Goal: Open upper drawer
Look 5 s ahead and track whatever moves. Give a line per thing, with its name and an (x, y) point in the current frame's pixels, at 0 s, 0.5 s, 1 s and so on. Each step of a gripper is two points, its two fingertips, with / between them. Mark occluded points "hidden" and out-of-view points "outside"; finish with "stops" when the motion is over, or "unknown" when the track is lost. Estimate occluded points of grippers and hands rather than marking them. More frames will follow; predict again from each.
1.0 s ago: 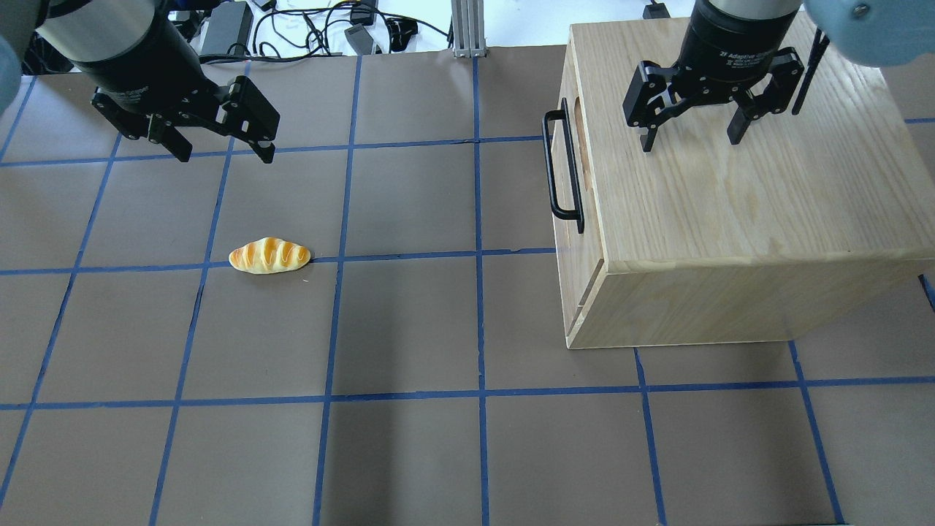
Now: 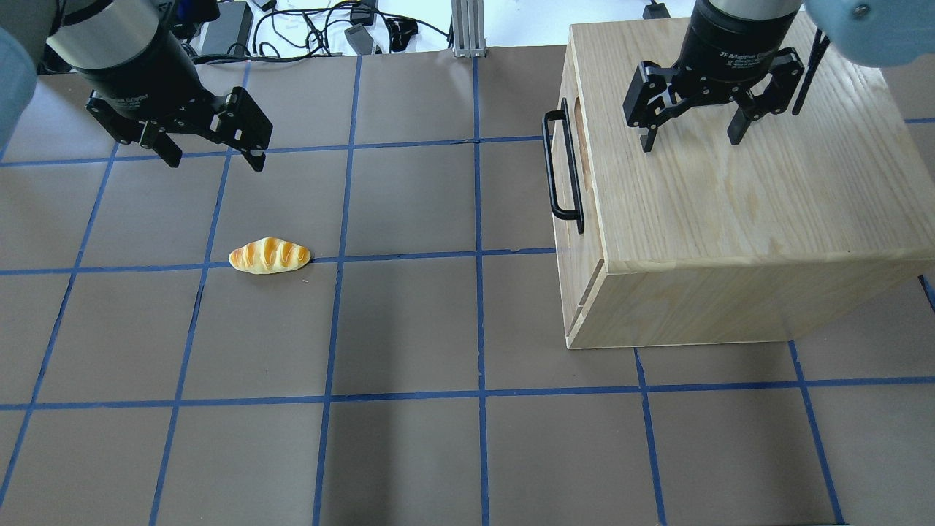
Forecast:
wooden upper drawer with black handle: (701, 167) (701, 167) (701, 167) (701, 167) (701, 167) (701, 167) (701, 167) (696, 167) (675, 167) (640, 169) (604, 170)
robot's left gripper: (189, 160)/(265, 163) (233, 154)/(303, 146) (372, 154)/(432, 131) (461, 162)/(517, 128) (490, 176)/(547, 143) (501, 184)/(558, 153) (503, 188)/(560, 159) (491, 187)/(547, 163) (474, 181)/(532, 162) (440, 177)/(499, 163) (396, 175)/(454, 163)

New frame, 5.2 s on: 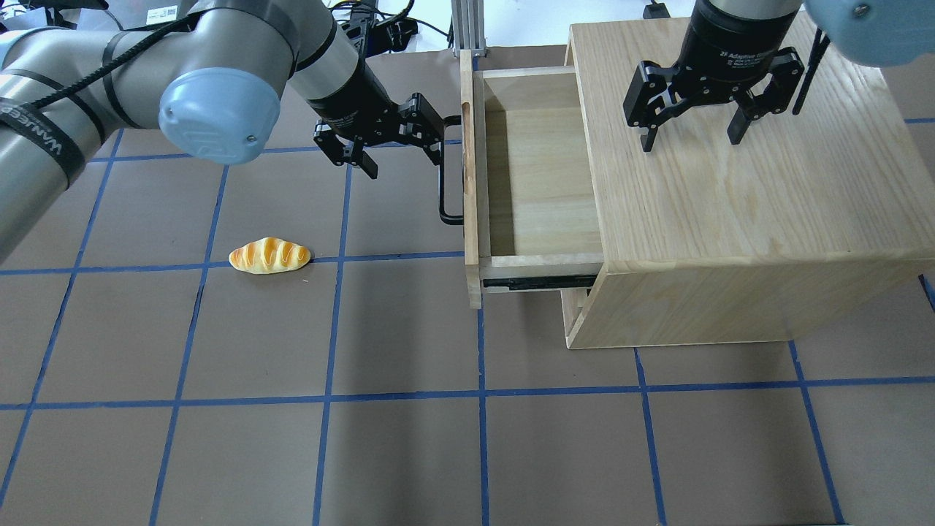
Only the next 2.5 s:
robot's left gripper: (380, 174)/(437, 161) (364, 170)/(421, 158) (344, 166)/(404, 155) (245, 160)/(317, 160) (220, 158)/(296, 162) (217, 157)/(294, 161)

